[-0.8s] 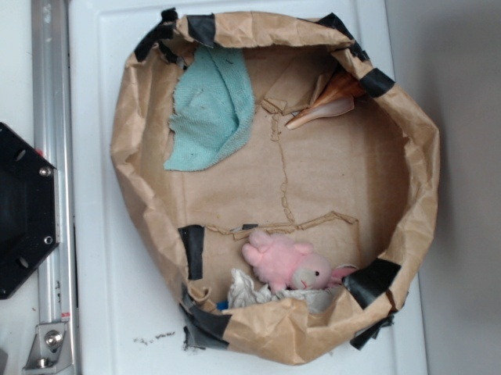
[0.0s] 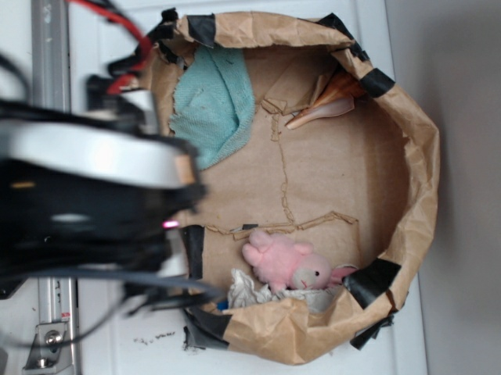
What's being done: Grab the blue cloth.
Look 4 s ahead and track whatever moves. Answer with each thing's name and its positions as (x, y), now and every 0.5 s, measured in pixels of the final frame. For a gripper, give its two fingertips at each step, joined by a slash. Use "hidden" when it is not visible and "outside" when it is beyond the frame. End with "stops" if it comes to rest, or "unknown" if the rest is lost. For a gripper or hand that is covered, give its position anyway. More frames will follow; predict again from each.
black robot gripper: (145, 105)/(174, 270) (278, 107)/(256, 229) (237, 105)/(216, 209) (228, 76)/(208, 181) (234, 73)/(215, 171) (240, 69)/(222, 162) (234, 81)/(220, 149) (226, 96)/(217, 135) (222, 104)/(216, 124)

